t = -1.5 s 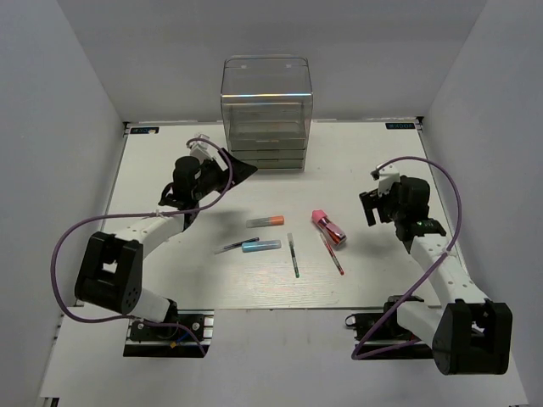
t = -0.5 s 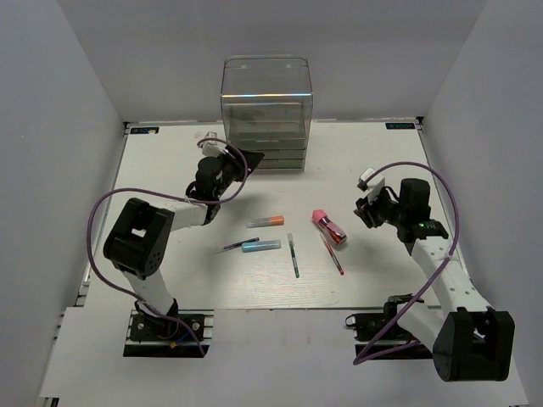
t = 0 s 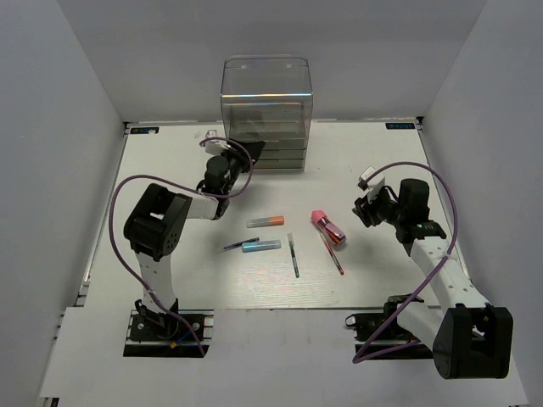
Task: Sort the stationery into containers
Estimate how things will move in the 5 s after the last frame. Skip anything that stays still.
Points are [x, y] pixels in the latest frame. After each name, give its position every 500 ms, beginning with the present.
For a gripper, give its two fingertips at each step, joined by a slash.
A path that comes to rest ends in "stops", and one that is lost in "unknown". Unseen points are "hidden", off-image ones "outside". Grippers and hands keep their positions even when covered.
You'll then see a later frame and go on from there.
robot's left gripper: [258, 147]/[263, 142] [258, 144]/[263, 138] [261, 139]/[262, 137] [260, 139]/[260, 138] [257, 145]/[258, 144] [260, 148]/[261, 147] [261, 149]/[262, 148] [262, 142]/[263, 141] [260, 137]/[263, 134] [258, 131]/[262, 127] [257, 130]/[259, 128]

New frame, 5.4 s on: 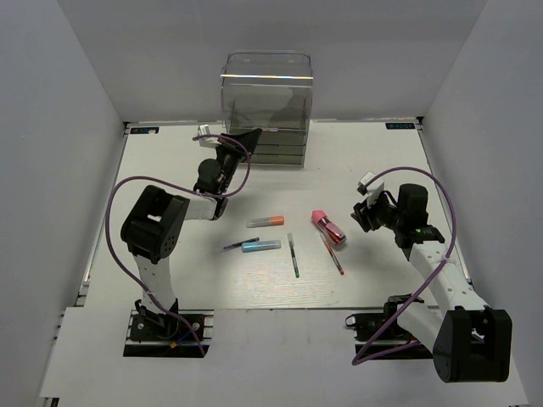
pink-capped tube of pens: [329, 227] [329, 227] [329, 227] [328, 226] [323, 207] [306, 166] [285, 142] [281, 132] [279, 130] [276, 121] [276, 122]
robot's right gripper: [351, 214]/[361, 204] [335, 232]/[345, 216] [330, 241]/[340, 226] [332, 239]/[343, 227] [332, 236]/[341, 225] [318, 177]/[326, 163] [297, 158]/[303, 144] [294, 141]/[300, 128] [294, 139]/[296, 127] [293, 128]/[293, 117] [292, 128]/[289, 118]

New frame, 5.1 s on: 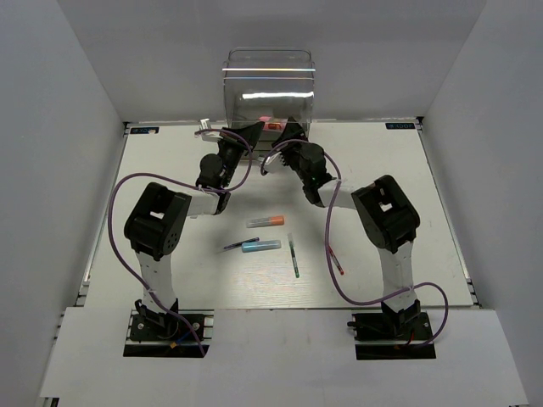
pink-capped tube of pens: [277, 124] [279, 121] [278, 121] [281, 120] [287, 114] [283, 113] stops
robot's left gripper: [261, 122]/[262, 121] [261, 122]/[262, 121] [261, 122]/[262, 121] [261, 122]/[262, 121] [261, 121]/[262, 120] [262, 123]/[263, 122] [262, 141]/[267, 134] [253, 162]/[263, 152] [250, 157]/[260, 150] [256, 155]/[262, 149] [259, 147]/[263, 141]
robot's right gripper: [294, 128]/[291, 118] [298, 124]/[293, 115] [296, 121]/[290, 112] [296, 124]/[289, 114] [297, 132]/[290, 119] [300, 168]/[297, 146] [314, 204]/[325, 178] [335, 174]/[345, 164] [341, 178]/[348, 174] [338, 184]/[346, 180] [339, 185]/[347, 181]

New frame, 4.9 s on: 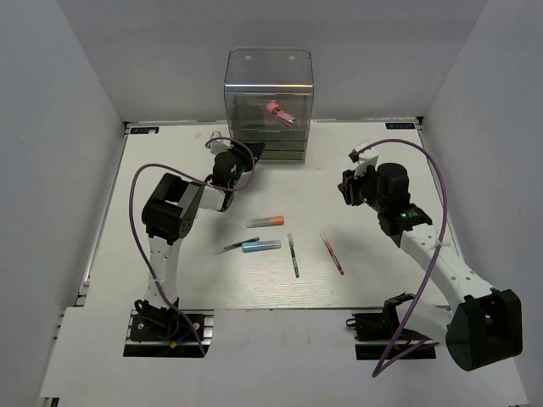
robot's left gripper: [259, 149]/[264, 143] [261, 140]/[264, 135] [262, 140]/[264, 135] [262, 140]/[265, 135] [263, 144]/[266, 139] [261, 150]/[264, 145] [261, 148]/[265, 143] [263, 141]/[267, 134] [264, 141]/[264, 141] [262, 151]/[263, 149] [265, 132]/[267, 127]

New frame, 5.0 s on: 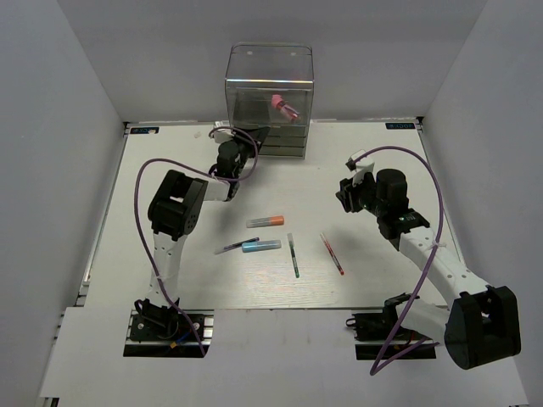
robot's left gripper: [265, 132]/[267, 127] [264, 142]/[268, 135] [266, 140]/[268, 134] [266, 138]/[267, 136] [265, 137]/[265, 136] [263, 140]/[263, 140] [261, 151]/[261, 151] [259, 160]/[264, 149] [246, 178]/[261, 164] [228, 201]/[250, 189] [212, 219]/[237, 210]
robot's right gripper: [337, 193]/[346, 187] [337, 193]/[346, 187] [337, 193]/[347, 187] [337, 193]/[347, 187] [337, 193]/[347, 187] [337, 193]/[347, 187] [336, 193]/[347, 187] [330, 198]/[345, 187] [324, 222]/[330, 213] [325, 252]/[331, 244] [324, 252]/[333, 244]

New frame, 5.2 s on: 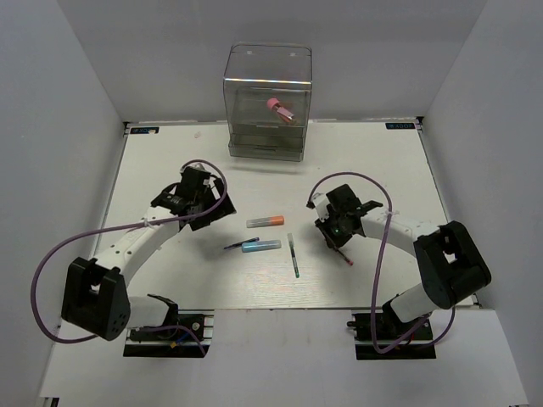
red pen: [336, 248] [336, 248] hidden hidden hidden hidden [273, 153] stops
dark purple pen: [238, 245] [238, 245] [238, 245] [238, 245] [238, 245] [238, 245] [238, 245] [238, 245] [238, 236] [244, 202] [253, 173]
blue highlighter: [261, 246] [261, 246] [261, 246] [261, 246] [261, 246] [261, 246] [261, 246] [262, 254] [270, 278] [279, 297] [279, 297]
robot's left gripper: [210, 222]/[234, 211] [218, 239]/[234, 216] [223, 251]/[236, 226] [224, 256]/[236, 231] [224, 258]/[237, 234] [224, 258]/[237, 235] [225, 260]/[234, 241] [231, 249]/[234, 240] [232, 244]/[233, 242] [239, 207]/[239, 205] [258, 140]/[258, 138]
robot's right gripper: [329, 245]/[331, 244] [322, 227]/[322, 227] [281, 164]/[281, 164] [265, 131]/[265, 131] [270, 137]/[270, 137] [273, 147]/[277, 137] [286, 167]/[291, 155] [300, 191]/[309, 173] [305, 211]/[319, 185] [312, 217]/[313, 215] [314, 225]/[315, 223]

